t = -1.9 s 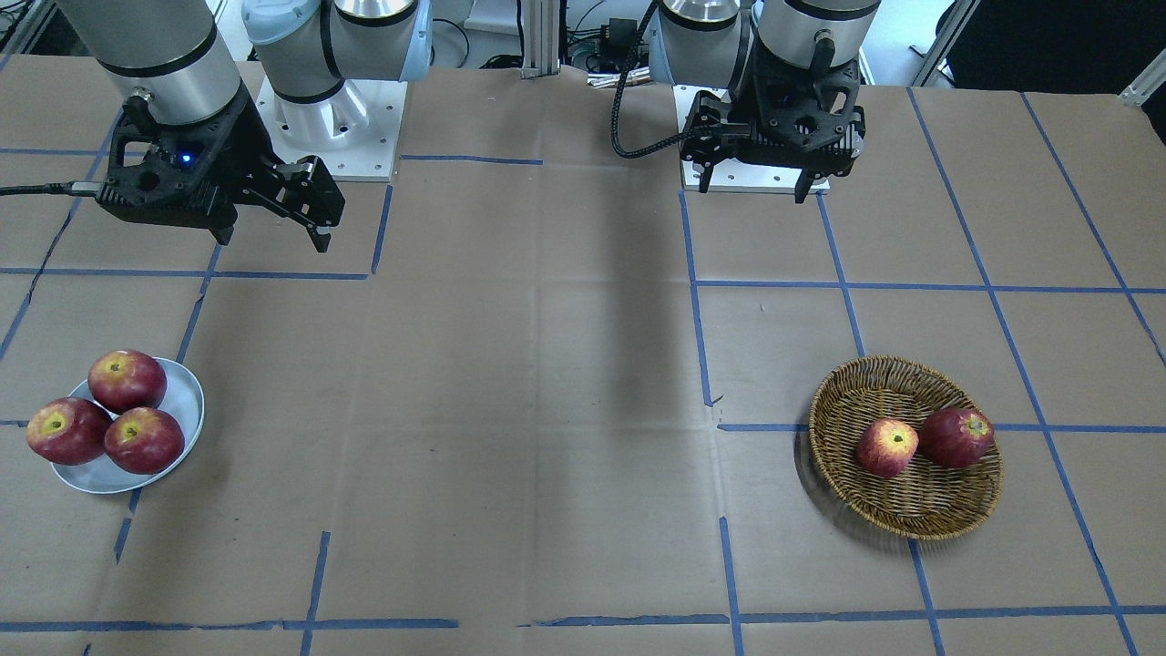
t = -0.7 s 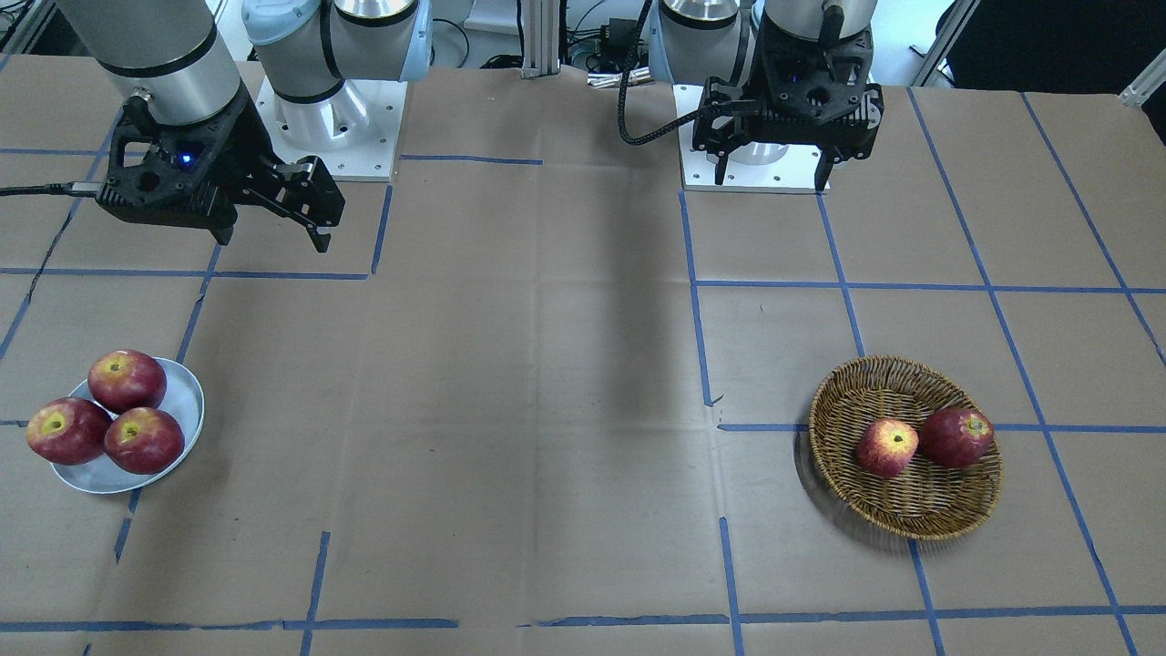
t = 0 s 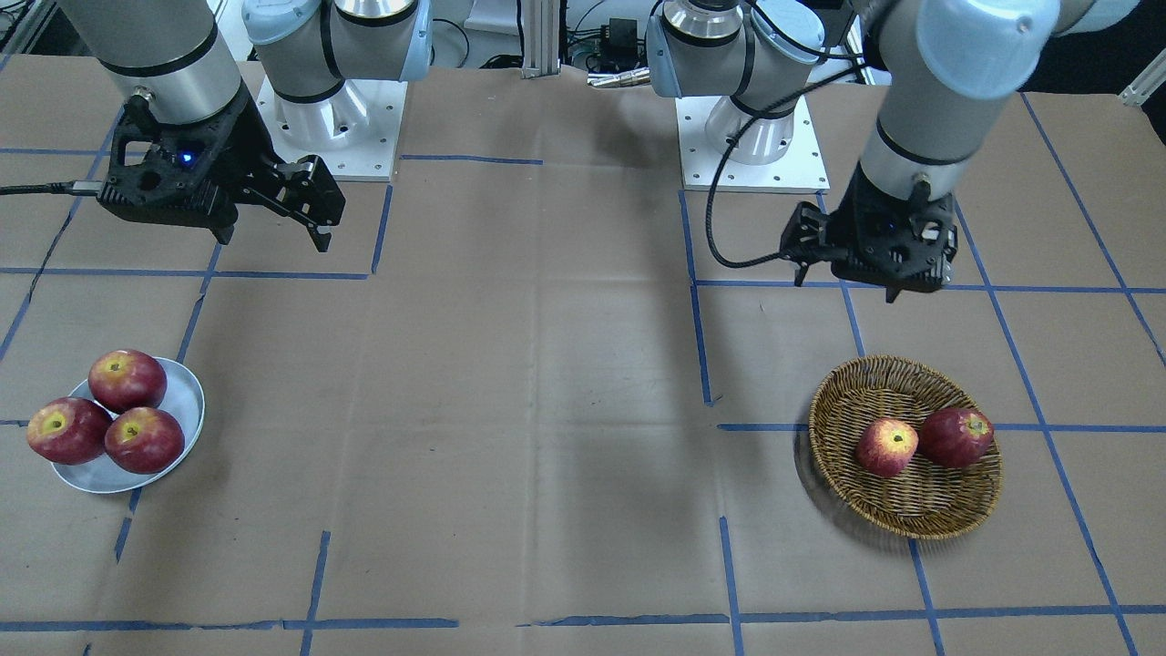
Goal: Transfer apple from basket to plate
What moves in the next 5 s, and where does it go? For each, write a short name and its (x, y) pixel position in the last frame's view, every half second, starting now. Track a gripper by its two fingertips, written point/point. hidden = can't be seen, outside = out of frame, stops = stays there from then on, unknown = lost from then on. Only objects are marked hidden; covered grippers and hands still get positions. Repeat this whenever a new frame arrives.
red-yellow apple: (887, 446) (887, 446) (887, 446) (887, 446) (849, 446) (809, 445) (761, 444) (679, 440) (598, 437) (530, 434) (530, 434)
robot's left gripper: (879, 293)/(795, 279) (928, 396)/(854, 374) (928, 464)/(861, 432) (908, 472)/(848, 438) (894, 470)/(858, 448) (891, 467)/(852, 447) (761, 451)/(720, 438) (607, 442)/(569, 431) (566, 439)/(529, 429) (543, 449)/(507, 438) (542, 445)/(507, 435)

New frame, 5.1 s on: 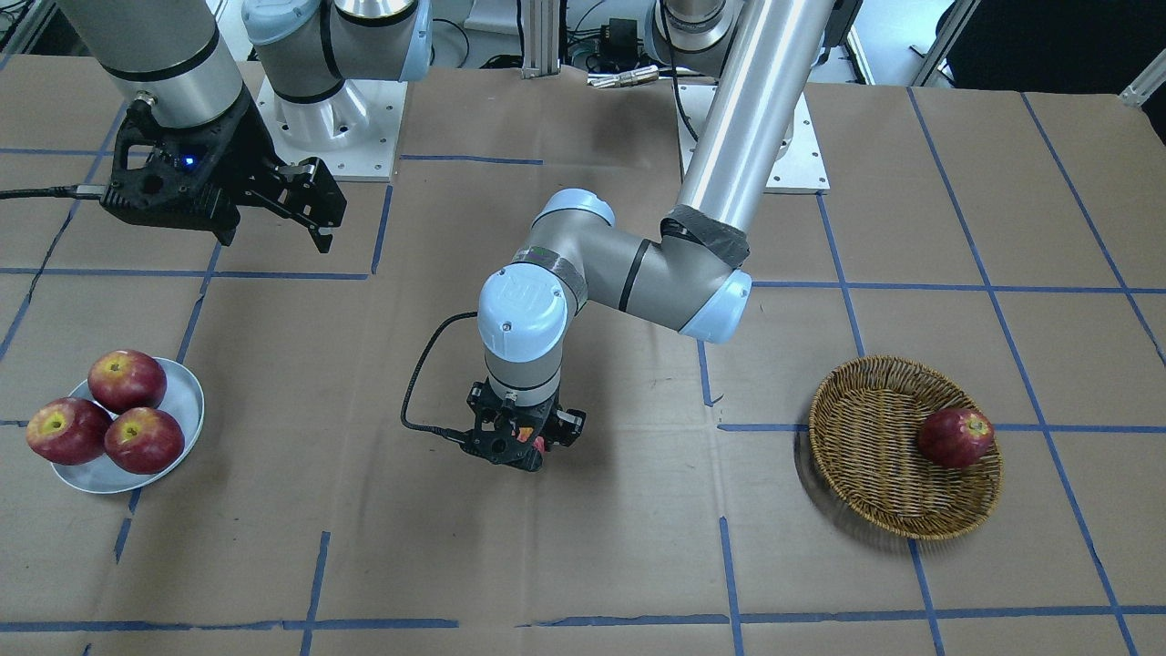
robot's left gripper: (543, 445)/(507, 434) (557, 437)/(496, 420) (622, 363)/(546, 346) (743, 250)/(657, 233) (814, 188)/(724, 171) (820, 176)/(730, 159) (820, 179)/(730, 162) stops
robot's right gripper: (324, 245)/(236, 238) (324, 245)/(236, 238) (324, 245)/(236, 238) (324, 245)/(236, 238) (325, 245)/(236, 238) (371, 270)/(284, 264) (527, 350)/(449, 345) (565, 406)/(496, 400) (560, 429)/(495, 425) (554, 434)/(502, 432) (542, 436)/(502, 435)

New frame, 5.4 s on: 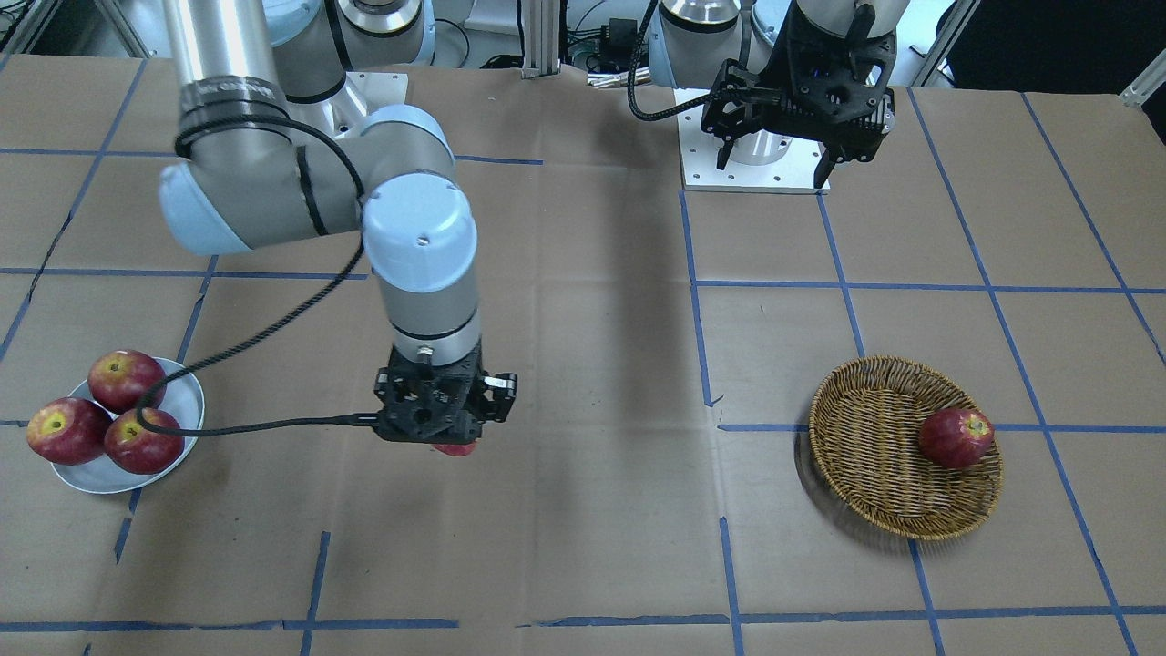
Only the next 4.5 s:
red-yellow apple: (454, 428) (325, 417) (195, 407) (66, 396) (72, 395) (81, 395) stops
robot's right gripper: (473, 427)/(429, 425) (255, 406)/(204, 406) (94, 387)/(42, 393) (95, 397)/(47, 403) (112, 403)/(66, 409) (118, 391)/(42, 400) (129, 340)/(41, 348) (255, 268)/(168, 266) (324, 236)/(239, 236) (326, 234)/(240, 235)

